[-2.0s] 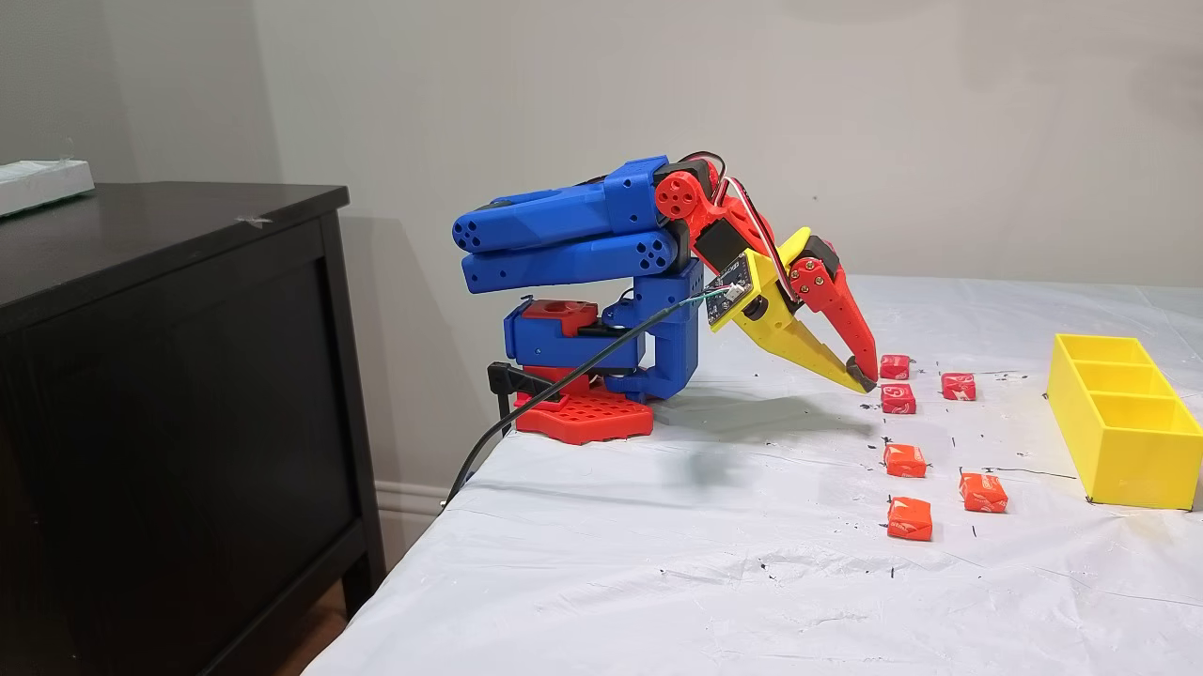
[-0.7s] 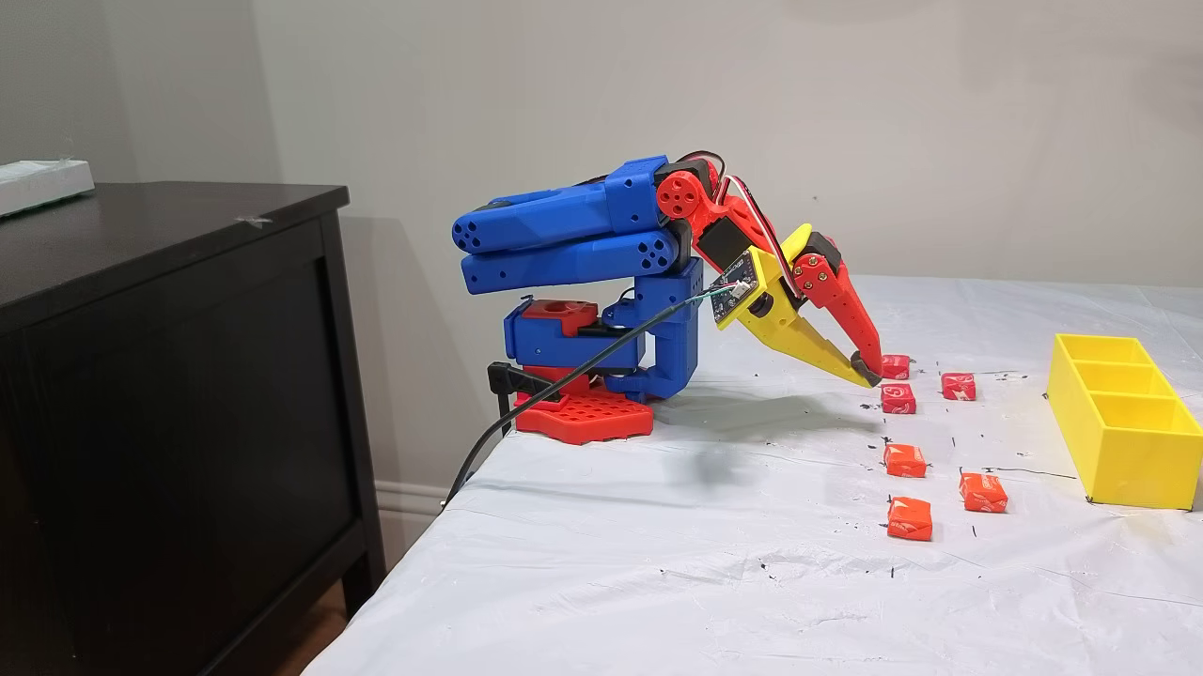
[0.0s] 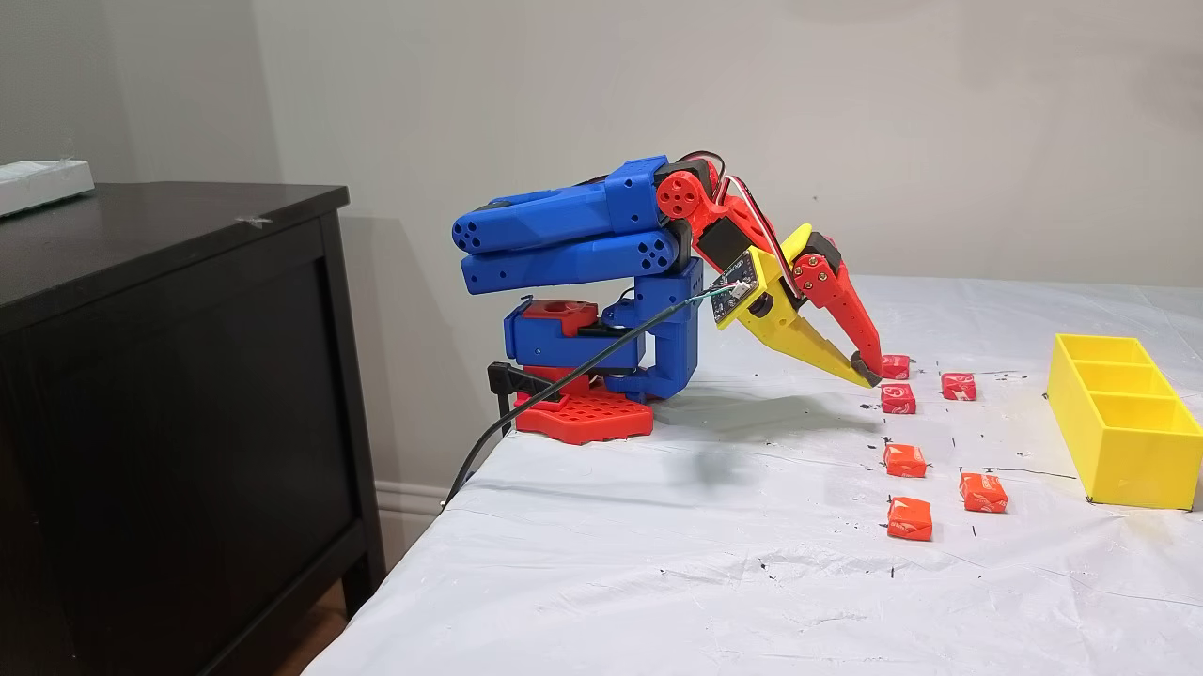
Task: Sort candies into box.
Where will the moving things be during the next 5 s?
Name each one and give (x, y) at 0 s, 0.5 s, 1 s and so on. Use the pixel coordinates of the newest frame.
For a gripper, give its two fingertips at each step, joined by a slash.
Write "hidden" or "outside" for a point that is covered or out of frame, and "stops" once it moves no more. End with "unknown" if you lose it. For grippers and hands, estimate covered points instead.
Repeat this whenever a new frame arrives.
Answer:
yellow and red gripper: (870, 387)/(878, 381) (870, 387)/(878, 381) (870, 385)/(878, 379) (862, 338)/(870, 334) (860, 316)/(877, 312) (861, 312)/(894, 307) (863, 307)/(912, 301) (853, 336)/(921, 330) (855, 351)/(930, 346) (863, 359)/(947, 349) (863, 376)/(936, 371)

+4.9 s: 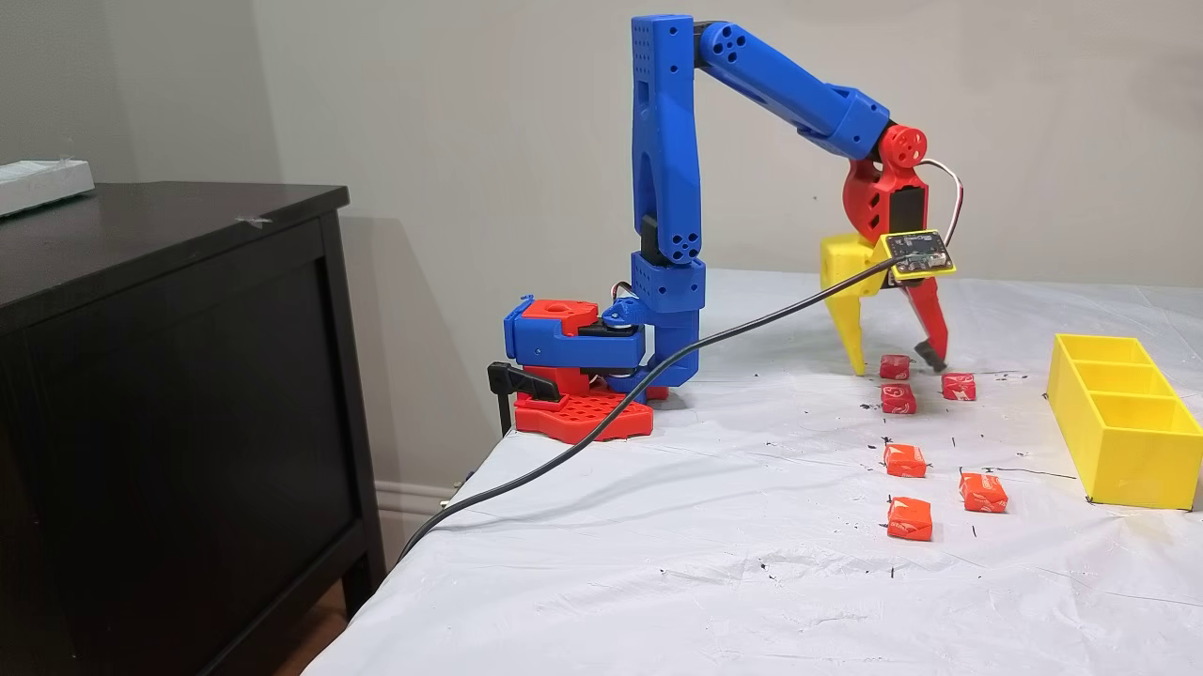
red wrapped candy: (895, 366) (895, 366) (967, 321) (1039, 275) (1070, 274) (1075, 302) (1080, 325) hidden hidden hidden hidden
yellow and red gripper: (863, 376)/(938, 370) (865, 376)/(930, 374) (945, 334)/(998, 324) (1024, 293)/(1065, 275) (1059, 293)/(1095, 274) (1064, 322)/(1100, 305) (1069, 346)/(1105, 330) (1078, 339)/(1138, 314) (1083, 334)/(1135, 314) (1034, 325)/(1056, 319) (960, 326)/(988, 325)

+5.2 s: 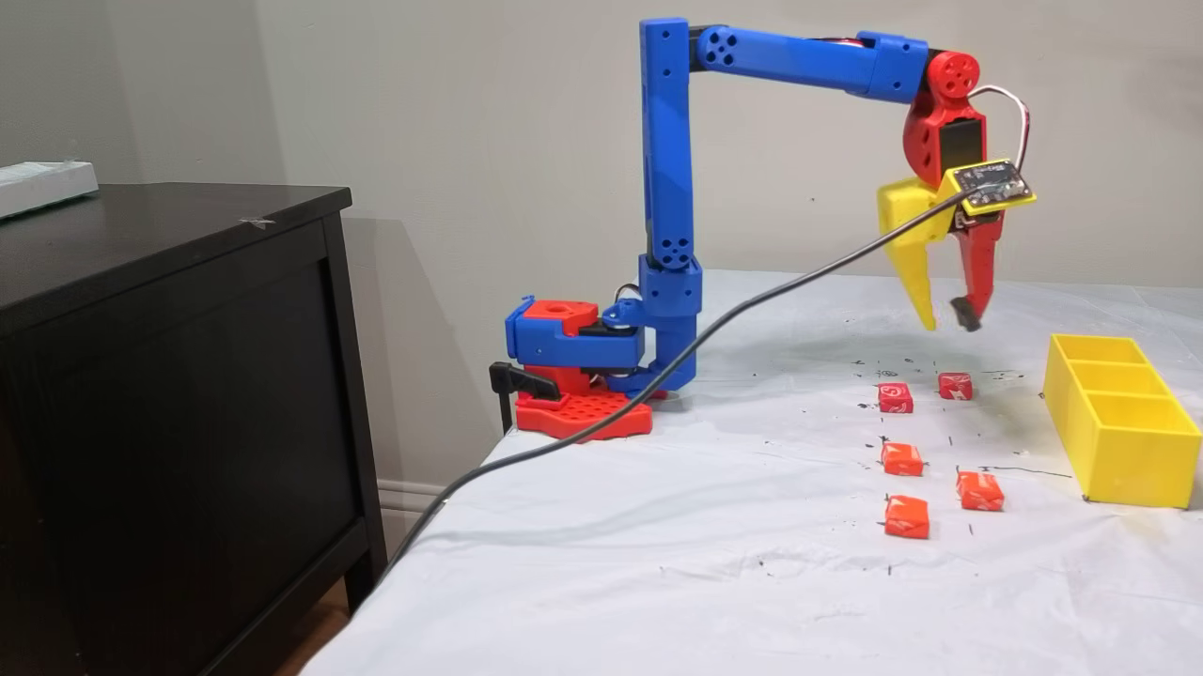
red wrapped candy: (959, 385) (959, 385) (959, 385) (959, 385) (959, 385) (985, 336) (1113, 304) (1111, 347) hidden hidden hidden
yellow and red gripper: (932, 330)/(972, 330) (923, 359)/(994, 357) (930, 391)/(1002, 389) (938, 392)/(1009, 387) (938, 392)/(977, 389) (964, 346)/(1004, 340) (1096, 319)/(1137, 304) (1089, 358)/(1140, 350) (1079, 357)/(1162, 344) (1072, 351)/(1158, 335) (1040, 321)/(1053, 319)

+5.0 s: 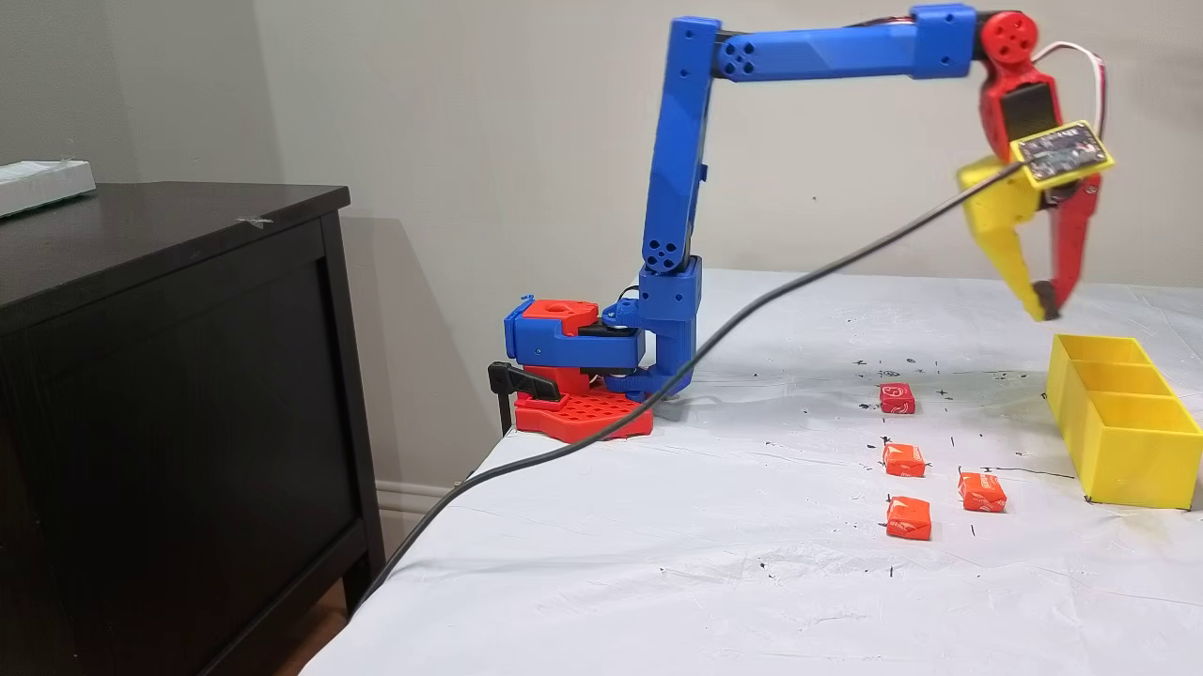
red wrapped candy: (897, 398) (897, 398) (897, 398) (897, 398) (897, 398) (897, 398) (919, 362) (972, 346) (1035, 359) (1099, 372) hidden
yellow and red gripper: (1040, 321)/(1053, 319) (906, 346)/(957, 347) (865, 374)/(945, 366) (863, 381)/(953, 374) (857, 407)/(938, 407) (869, 409)/(926, 405) (898, 373)/(939, 368) (951, 358)/(996, 352) (1013, 372)/(1064, 364) (1075, 387)/(1132, 375) (1081, 391)/(1127, 382)

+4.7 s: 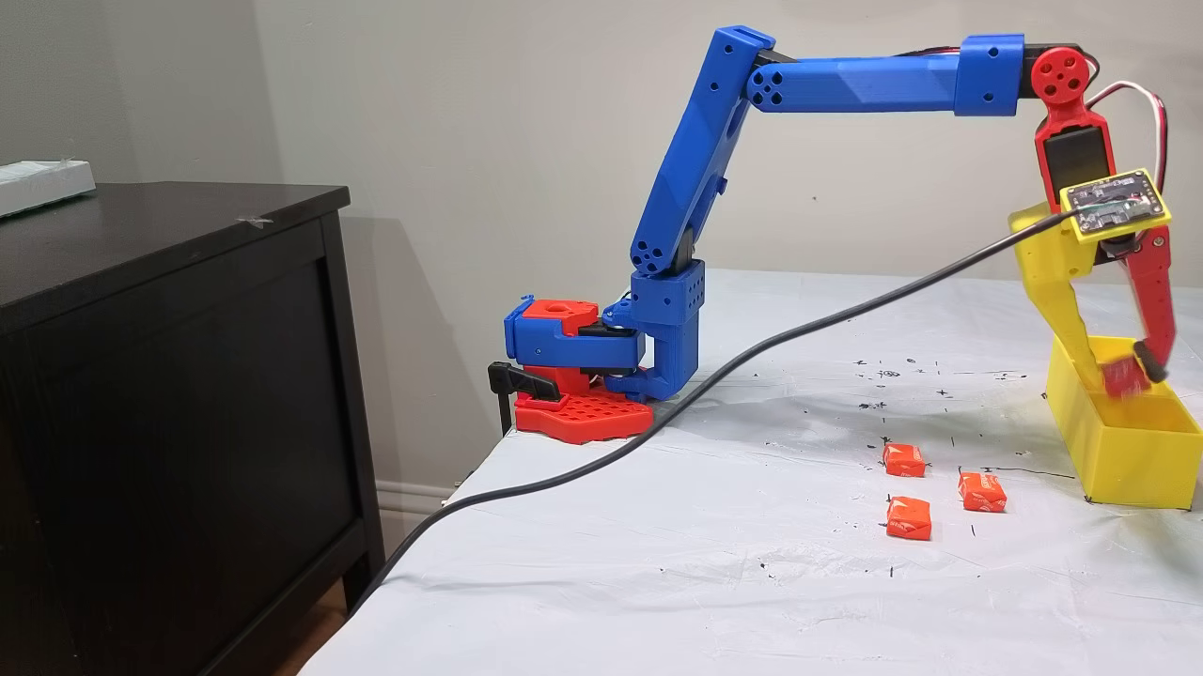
orange wrapped candy: (904, 460) (904, 460) (904, 460) (904, 460) (904, 460) (904, 460) (904, 460) (904, 460) (906, 460) (913, 442) (966, 371)
yellow and red gripper: (1100, 392)/(1160, 379) (1069, 391)/(1105, 384) (1038, 389)/(1051, 389) (957, 405)/(971, 405) (891, 421)/(914, 420) (880, 432)/(946, 427) (868, 443)/(977, 434) (869, 456)/(977, 451) (876, 467)/(959, 466) (892, 452)/(938, 451) (946, 384)/(990, 376)

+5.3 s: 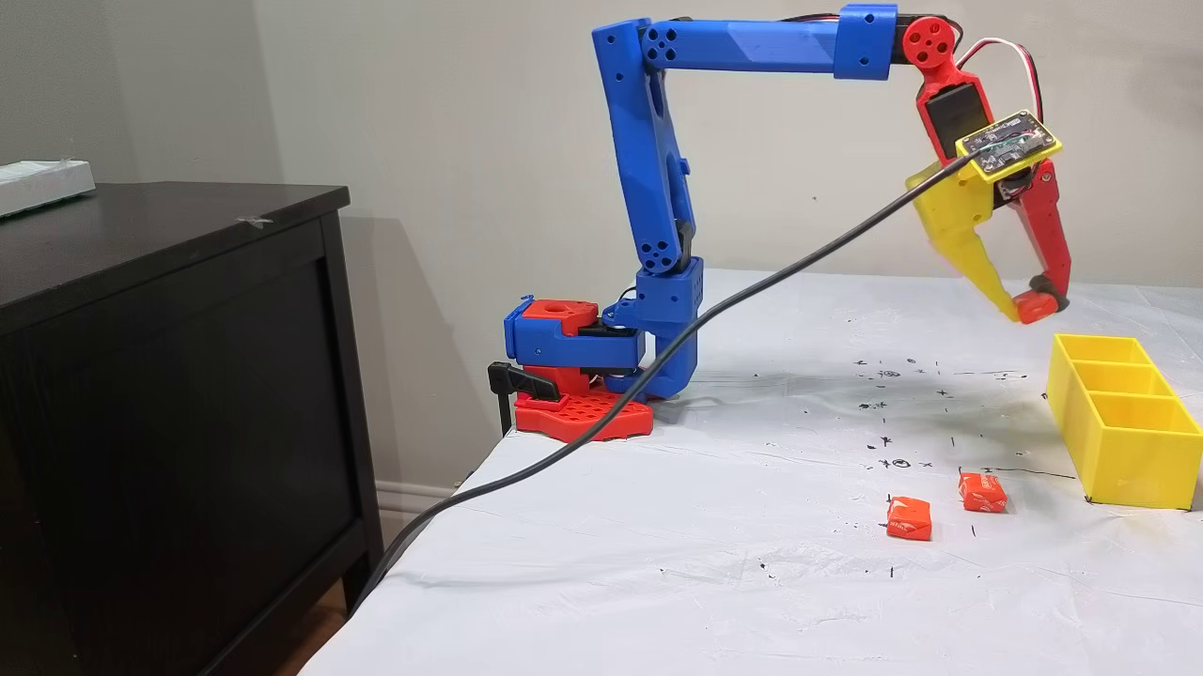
orange wrapped candy: (1034, 306) (1078, 303) (1094, 324) (1101, 329) hidden hidden hidden hidden hidden hidden hidden
yellow and red gripper: (1017, 321)/(1062, 306) (1061, 320)/(1103, 303) (1079, 339)/(1121, 324) (1085, 342)/(1138, 326) (1075, 338)/(1153, 311) (1041, 336)/(1062, 330) (988, 380)/(1002, 378) (949, 441)/(985, 442) (925, 466)/(999, 473) (930, 478)/(1021, 485) (936, 489)/(1042, 498)

